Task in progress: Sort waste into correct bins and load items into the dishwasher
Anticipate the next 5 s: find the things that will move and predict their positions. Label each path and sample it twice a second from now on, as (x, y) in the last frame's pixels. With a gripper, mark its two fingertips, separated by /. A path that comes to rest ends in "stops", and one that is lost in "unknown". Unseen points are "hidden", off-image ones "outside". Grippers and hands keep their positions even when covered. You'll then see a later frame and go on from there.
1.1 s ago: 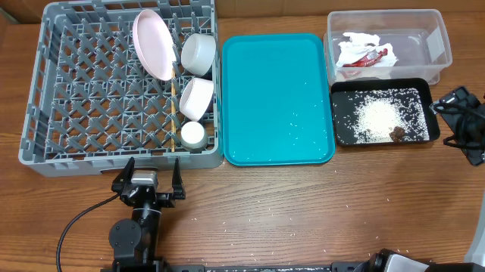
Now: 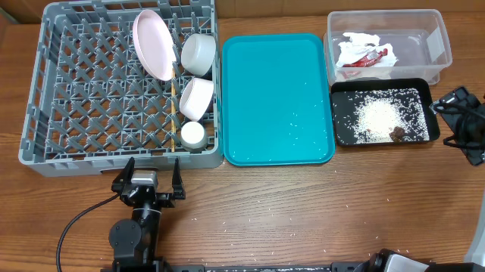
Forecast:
robot's right gripper: (441, 110)/(469, 146) (441, 110)/(469, 146) (435, 107)/(465, 142) (399, 104)/(438, 132) (401, 97)/(445, 109) (364, 135)/(404, 132) (361, 146)/(400, 141) (367, 148)/(408, 141) (354, 153)/(390, 152) stops

